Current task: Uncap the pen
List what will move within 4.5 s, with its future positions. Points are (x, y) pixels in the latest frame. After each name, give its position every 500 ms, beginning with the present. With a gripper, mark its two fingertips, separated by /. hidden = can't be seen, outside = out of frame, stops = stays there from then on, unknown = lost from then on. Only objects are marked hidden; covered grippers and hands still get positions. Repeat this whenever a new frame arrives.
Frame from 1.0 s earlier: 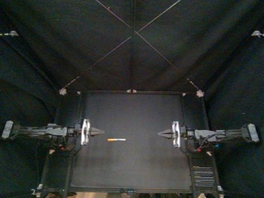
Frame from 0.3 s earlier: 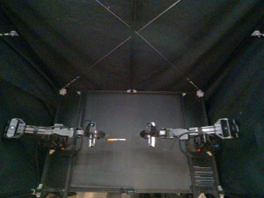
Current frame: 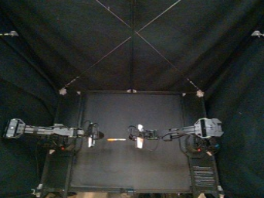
orange pen cap: (111, 140) (111, 140) (111, 140) (112, 138) (111, 136) (111, 136) (111, 136) (111, 135) (110, 135) (106, 135)
white pen body: (118, 140) (118, 140) (118, 140) (119, 138) (118, 136) (118, 137) (118, 136) (119, 136) (121, 136) (124, 136)
robot's left gripper: (106, 137)/(106, 137) (105, 135)/(104, 138) (105, 132)/(104, 141) (106, 132)/(105, 141) (109, 132)/(109, 141) (110, 131)/(110, 140) (110, 131)/(110, 139) (110, 133)/(110, 138) (109, 133)/(109, 137) (105, 133)/(105, 138)
robot's right gripper: (131, 140)/(131, 140) (125, 145)/(125, 138) (126, 145)/(127, 137) (127, 142)/(127, 140) (127, 140)/(127, 138) (127, 140)/(127, 138) (127, 141)/(127, 139) (127, 140)/(128, 138) (130, 140)/(130, 138) (134, 140)/(134, 138)

